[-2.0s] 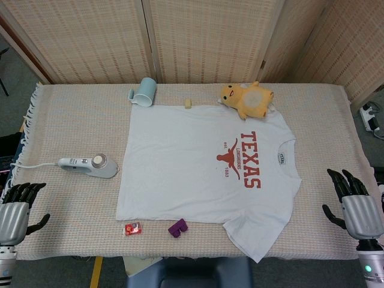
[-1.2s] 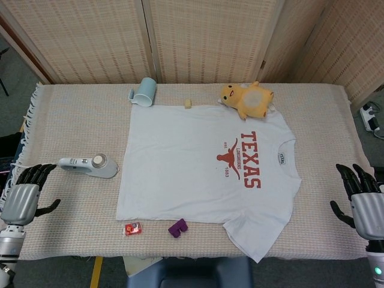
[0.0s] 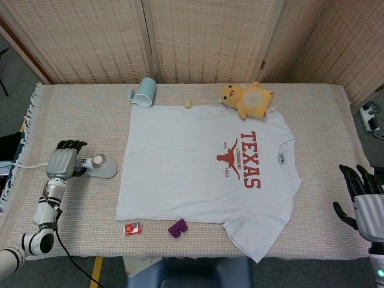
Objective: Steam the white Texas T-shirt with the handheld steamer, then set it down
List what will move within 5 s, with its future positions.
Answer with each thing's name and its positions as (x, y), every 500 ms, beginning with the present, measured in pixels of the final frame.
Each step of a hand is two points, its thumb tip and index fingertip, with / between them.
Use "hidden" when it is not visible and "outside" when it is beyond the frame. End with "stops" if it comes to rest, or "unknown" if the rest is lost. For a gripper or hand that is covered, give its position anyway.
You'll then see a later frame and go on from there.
white handheld steamer: (92, 166) (92, 164) (98, 162) (107, 159) (139, 172) (161, 173) (147, 167) (112, 151) (150, 153) (164, 156) (142, 151)
left robot hand: (85, 169)/(86, 143) (85, 165)/(86, 153) (91, 163)/(92, 151) (98, 160)/(99, 148) (127, 172)/(131, 158) (152, 173)/(155, 161) (140, 168)/(142, 156) (105, 155)/(103, 143) (143, 156)/(143, 143) (157, 158)/(158, 146) (136, 154)/(135, 142)
right robot hand: (335, 203)/(340, 165) (334, 203)/(338, 166) (310, 212)/(307, 176) (280, 216)/(268, 188) (262, 215)/(245, 199) (261, 217)/(245, 201) stops

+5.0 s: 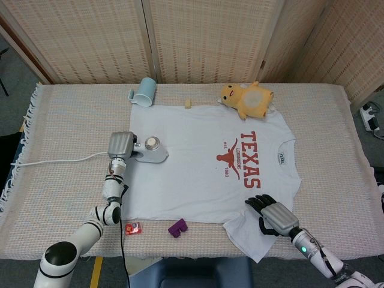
white handheld steamer: (142, 151) (116, 151) (145, 175) (153, 183) (135, 176) (125, 171) (135, 170) (143, 173) (109, 165) (94, 164) (97, 165)
left robot hand: (136, 154)/(135, 142) (111, 152)/(109, 139) (136, 172)/(142, 161) (145, 179)/(152, 169) (127, 174)/(132, 164) (116, 170)/(121, 159) (126, 169)/(131, 158) (135, 172)/(140, 161) (102, 166)/(103, 154) (88, 164)/(86, 153) (94, 167)/(91, 135)
right robot hand: (260, 218)/(245, 202) (261, 218)/(245, 202) (261, 218)/(245, 202) (262, 218)/(247, 201) (262, 217)/(245, 200) (262, 216)/(246, 200) (263, 216)/(247, 199) (265, 217)/(250, 200) (263, 220)/(247, 203) (266, 213)/(250, 195) (278, 208)/(262, 188)

